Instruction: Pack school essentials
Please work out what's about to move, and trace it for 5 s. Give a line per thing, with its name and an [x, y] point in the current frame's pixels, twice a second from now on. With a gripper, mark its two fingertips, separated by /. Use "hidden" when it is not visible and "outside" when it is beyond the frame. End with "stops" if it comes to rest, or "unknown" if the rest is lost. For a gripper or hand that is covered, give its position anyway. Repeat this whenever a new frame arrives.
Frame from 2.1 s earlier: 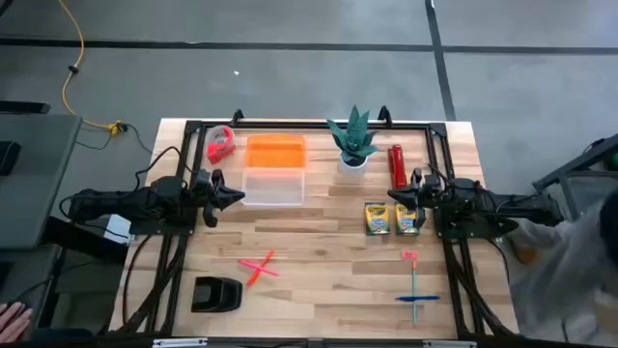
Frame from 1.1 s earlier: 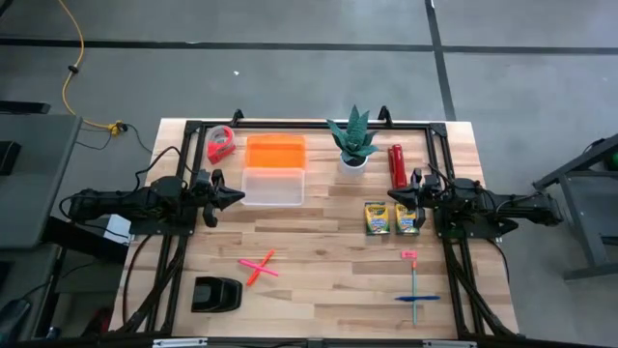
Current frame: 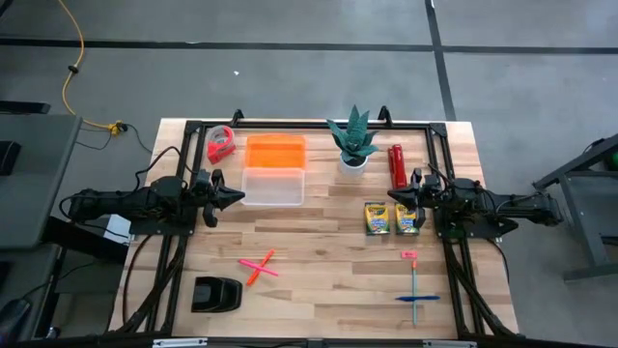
robot's left gripper: [245, 196]/[245, 196] [245, 196]/[245, 196] [245, 196]/[245, 196] [245, 196]/[245, 196] [245, 196]/[245, 196] [245, 196]/[245, 196] [245, 196]/[245, 196] [245, 196]/[245, 196] [246, 191]/[246, 191] [263, 223]/[263, 223] [272, 220]/[272, 220]
robot's right gripper: [387, 193]/[387, 193] [387, 193]/[387, 193] [387, 193]/[387, 193] [387, 193]/[387, 193] [387, 193]/[387, 193] [387, 193]/[387, 193] [387, 193]/[387, 193] [387, 193]/[387, 193] [387, 193]/[387, 193] [387, 193]/[387, 193] [416, 166]/[416, 166]

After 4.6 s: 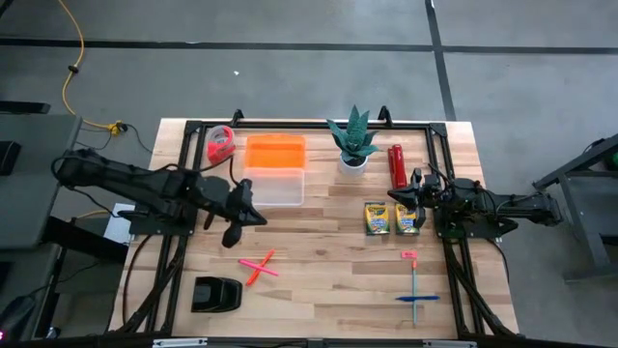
robot's left gripper: [266, 224]/[266, 224] [272, 221]/[272, 221] [269, 217]/[269, 217] [257, 236]/[256, 243] [253, 253]/[250, 266] [256, 261]/[254, 274] [257, 257]/[254, 269] [260, 255]/[258, 262] [260, 256]/[259, 262] [260, 257]/[259, 261] [259, 238]/[259, 240]
robot's right gripper: [387, 193]/[387, 193] [414, 168]/[414, 168] [379, 187]/[379, 187] stops

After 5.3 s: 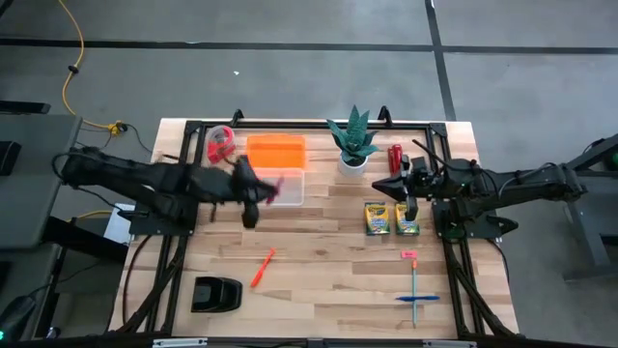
pink highlighter: [275, 189] [272, 177] [273, 177] [275, 170] hidden hidden hidden hidden [266, 177] stops
robot's left gripper: [279, 187]/[279, 188] [277, 177]/[277, 178] [277, 176]/[277, 178] [271, 173]/[272, 174] [263, 179]/[265, 180] [266, 177]/[266, 179] [266, 175]/[266, 177] [265, 173]/[265, 182] [286, 157]/[289, 167] [273, 169]/[272, 180] [271, 169]/[270, 180]
robot's right gripper: [371, 186]/[371, 186] [364, 187]/[364, 187] [364, 186]/[364, 186] [360, 186]/[360, 186] [355, 190]/[355, 190] stops

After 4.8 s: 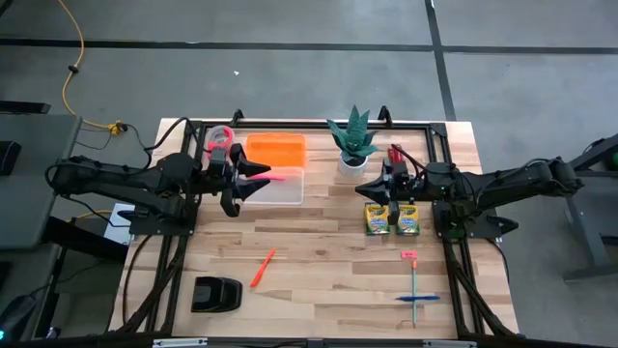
yellow crayon box: [377, 218] [377, 218] [377, 218] [377, 218] [377, 218] [378, 218] [355, 212] [327, 197] [323, 196] [314, 189] [293, 167]
robot's left gripper: [271, 169]/[270, 180] [271, 169]/[270, 180] [271, 170]/[270, 181] [271, 169]/[270, 181] [271, 169]/[270, 180] [271, 167]/[271, 178] [271, 167]/[271, 178] [256, 170]/[253, 182] [255, 172]/[253, 184] [255, 172]/[253, 184] [248, 170]/[243, 182]
robot's right gripper: [355, 190]/[355, 190] [355, 189]/[355, 189] [378, 196]/[383, 186] [380, 212]/[381, 201] [378, 216]/[378, 206] [381, 211]/[381, 211] [363, 206]/[363, 206] [331, 188]/[331, 188] [331, 188]/[331, 188] [322, 182]/[322, 182] [301, 160]/[301, 160]

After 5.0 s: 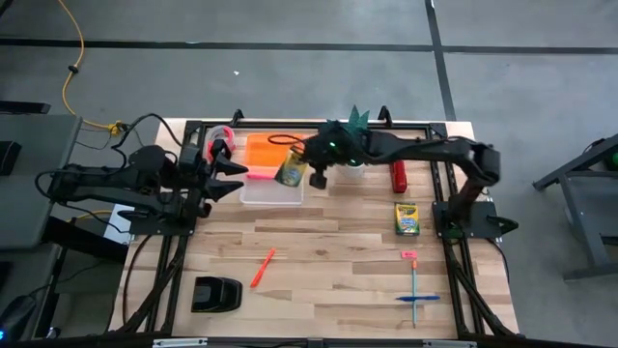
yellow crayon box: [293, 167] [295, 175] [297, 183] stops
robot's right gripper: [301, 160]/[301, 160] [292, 170]/[292, 170] [298, 178]/[298, 178] [301, 179]/[301, 179] [304, 180]/[303, 170] [317, 198]/[316, 187] [337, 214]/[339, 204] [341, 189]/[343, 177] [341, 189]/[343, 178] [342, 192]/[345, 181] [397, 217]/[407, 213]

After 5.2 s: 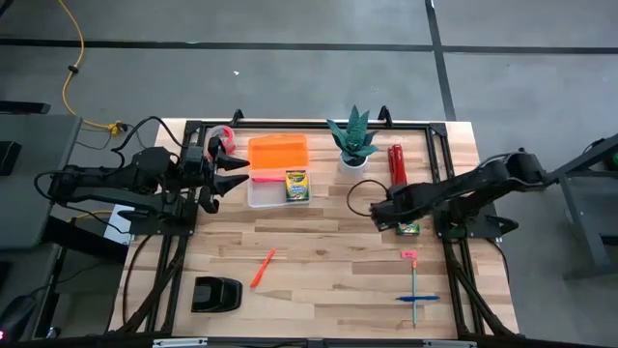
yellow crayon box: [407, 218] [407, 218] [408, 217] hidden [344, 200] [318, 189] [310, 194] [307, 196] [306, 200] [305, 203] [304, 205]
robot's left gripper: [250, 164]/[249, 176] [250, 164]/[249, 176] [250, 164]/[249, 175] [250, 164]/[250, 176] [256, 168]/[255, 179] [274, 180]/[271, 191] [289, 186]/[286, 197] [299, 186]/[295, 203] [307, 197]/[297, 216] [305, 201]/[299, 213] [303, 204]/[301, 209]
robot's right gripper: [395, 219]/[406, 216] [397, 222]/[407, 219] [398, 219]/[399, 218] [387, 213]/[387, 213] [335, 200]/[335, 200] [330, 196]/[330, 196] [318, 202]/[318, 202] [318, 203]/[318, 203] stops

